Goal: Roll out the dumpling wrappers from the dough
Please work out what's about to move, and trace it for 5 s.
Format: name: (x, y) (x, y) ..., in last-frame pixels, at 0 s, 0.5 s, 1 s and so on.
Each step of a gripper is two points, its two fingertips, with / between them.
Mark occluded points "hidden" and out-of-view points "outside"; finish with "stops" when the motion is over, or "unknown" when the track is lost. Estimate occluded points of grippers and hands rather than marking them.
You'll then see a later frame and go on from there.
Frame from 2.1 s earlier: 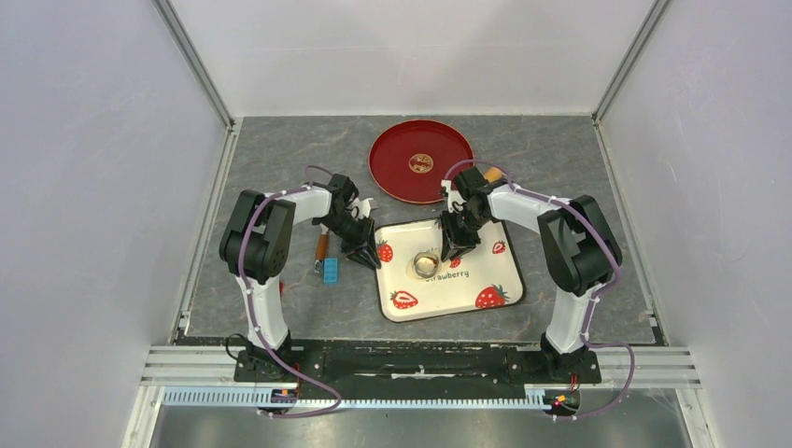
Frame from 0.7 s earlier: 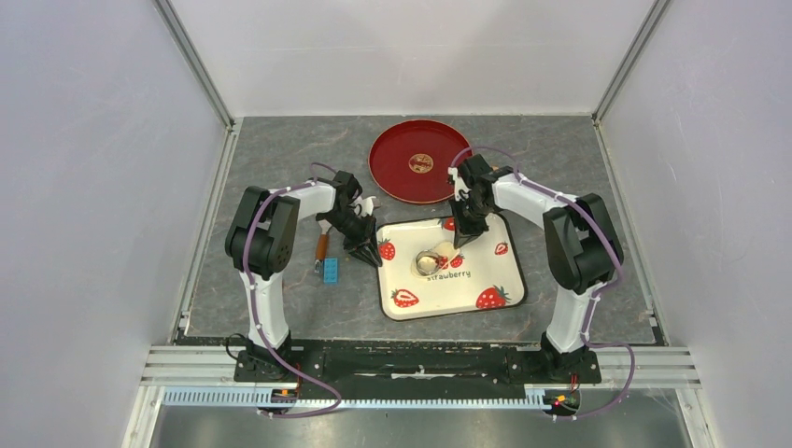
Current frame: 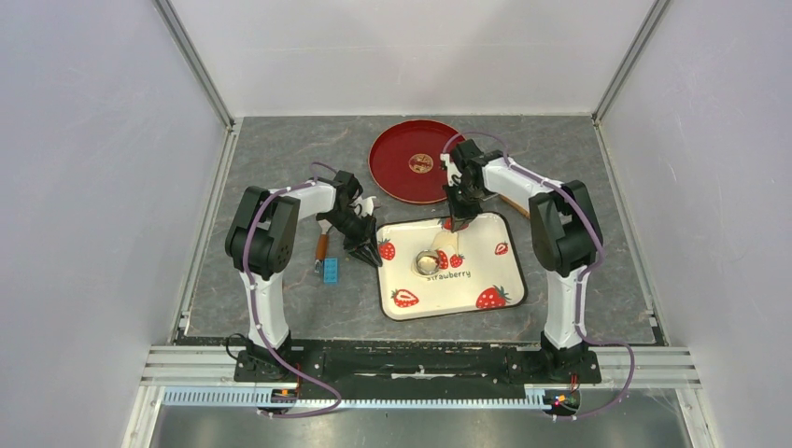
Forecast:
dough scrap strip: (444, 244) (422, 239) (418, 252) (423, 255) (449, 238) (476, 222) (472, 245) (474, 236) stops
robot's right gripper: (454, 228)/(454, 228) (424, 216)/(424, 216) (405, 237)/(405, 237) (410, 240)/(410, 240) (460, 213)/(460, 213) (478, 221)/(478, 221) (485, 235)/(506, 234) (482, 216)/(513, 212) (489, 257)/(522, 251) (459, 234)/(484, 228) (435, 259)/(448, 255)

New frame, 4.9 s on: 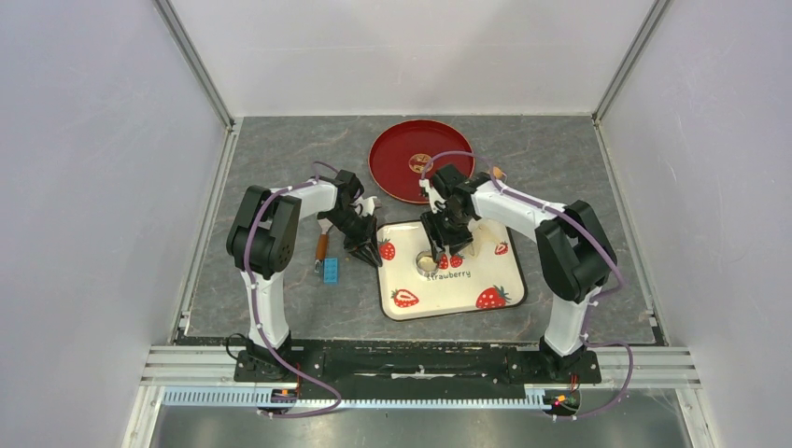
metal ring cutter: (427, 262) (427, 262) (434, 232) (521, 228) (535, 243) stops
wooden-handled metal scraper: (323, 240) (323, 240) (323, 240) (323, 240) (323, 240) (323, 240) (323, 240) (328, 237) (334, 234) (341, 231) (377, 241)
blue toy brick: (330, 270) (330, 270) (330, 270) (330, 270) (330, 270) (330, 270) (330, 270) (342, 271) (351, 271) (356, 272) (358, 272)
robot's left gripper: (379, 266)/(380, 265) (379, 266)/(380, 265) (379, 266)/(380, 265) (379, 266)/(380, 265) (371, 259)/(378, 259) (340, 227)/(369, 230) (305, 235)/(337, 236) (318, 245)/(334, 246) (326, 243)/(328, 243) (332, 223)/(335, 223) (371, 249)/(373, 250)
robot's right gripper: (435, 259)/(450, 254) (437, 258)/(437, 258) (444, 231)/(444, 231) (532, 227)/(532, 227) (547, 249)/(552, 251) (536, 235)/(570, 244) (515, 212)/(549, 216) (509, 213)/(543, 217) (508, 212)/(542, 216) (479, 179)/(510, 181) (408, 206)/(432, 204)

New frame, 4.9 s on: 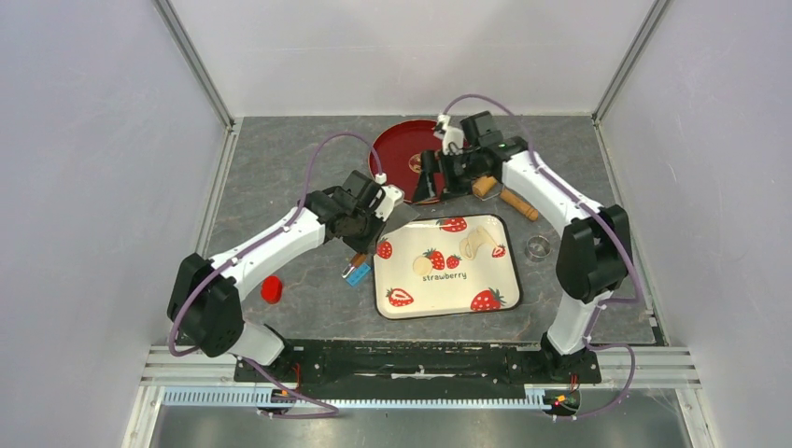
wooden-handled metal scraper: (377, 241) (377, 241) (375, 241) (374, 256) (366, 271) (369, 272) (370, 273) (372, 275) (374, 277) stops
robot's left gripper: (370, 248)/(372, 249) (372, 249)/(374, 250) (371, 246)/(372, 247) (366, 260)/(368, 262) (355, 276)/(357, 278) (357, 278)/(359, 280) (359, 277)/(361, 279) (362, 279)/(364, 281) (365, 282)/(366, 284) (368, 281)/(369, 284) (371, 283)/(373, 285)
robot's right gripper: (414, 200)/(439, 198) (401, 228)/(426, 226) (415, 215)/(441, 214) (477, 225)/(508, 228) (498, 245)/(529, 249) (498, 258)/(530, 262) (502, 252)/(535, 255) (490, 241)/(522, 241) (478, 256)/(509, 258) (488, 258)/(521, 259) (492, 237)/(526, 236)

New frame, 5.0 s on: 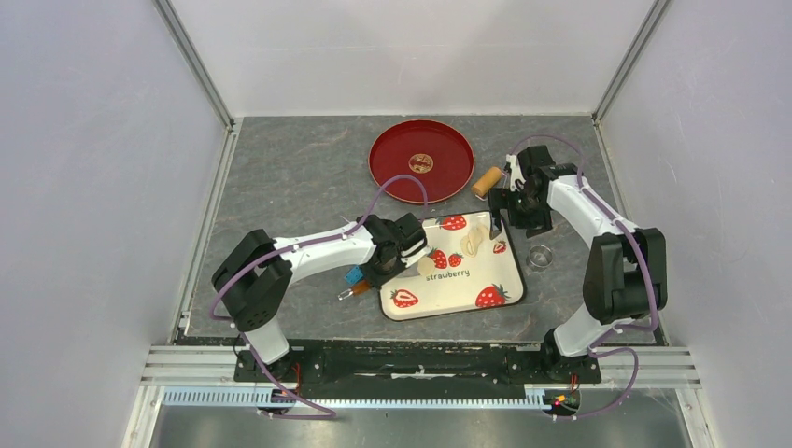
round dough wrapper: (426, 265) (434, 264) (440, 259) (439, 241) (434, 204) (429, 167) (425, 161) stops
wooden-handled metal scraper: (380, 276) (390, 276) (397, 272) (397, 259) (396, 231) (398, 196) (400, 181) (398, 177) (391, 179) (377, 182) (355, 192)
robot's left gripper: (372, 283)/(374, 285) (383, 283)/(384, 285) (389, 278)/(390, 280) (389, 264)/(391, 266) (387, 240)/(389, 242) (393, 204)/(395, 205) (395, 188)/(397, 189) (390, 186)/(392, 187) (385, 188)/(387, 189) (374, 185)/(376, 186) (349, 198)/(352, 199)
robot's right gripper: (492, 236)/(525, 235) (489, 238)/(522, 237) (486, 239)/(518, 238) (483, 224)/(514, 224) (467, 207)/(491, 205) (446, 174)/(447, 174) (418, 158)/(419, 158) (410, 159)/(410, 159) (416, 166)/(416, 166) (414, 164)/(416, 166) (420, 153)/(436, 164)

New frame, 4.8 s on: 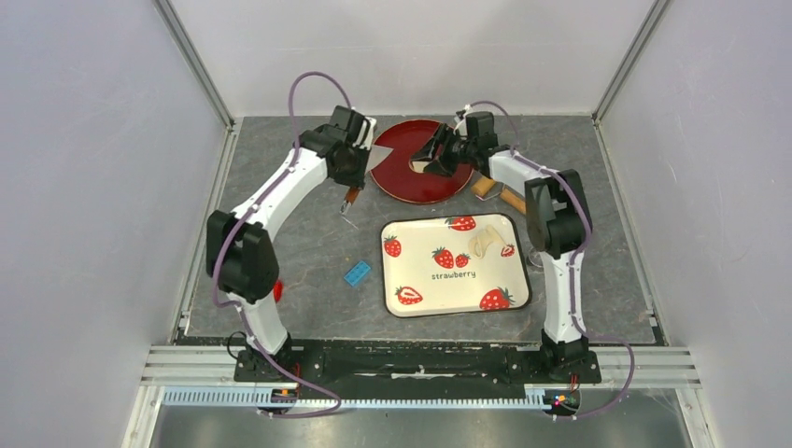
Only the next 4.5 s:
wooden-handled metal scraper: (363, 178) (340, 221) (332, 242) stops
robot's left gripper: (358, 185)/(361, 186) (329, 234)/(332, 234) (319, 244)/(340, 243) (326, 217)/(347, 211) (317, 196)/(337, 191) (276, 227)/(300, 218) (284, 224)/(311, 225) (297, 229)/(322, 233) (289, 219)/(315, 220) (288, 214)/(314, 215)
robot's right gripper: (413, 158)/(425, 168) (450, 182)/(474, 192) (474, 213)/(502, 221) (477, 212)/(507, 217) (509, 195)/(545, 196) (532, 216)/(572, 218) (538, 236)/(576, 238) (537, 221)/(576, 223) (528, 233)/(564, 231) (525, 220)/(563, 219)

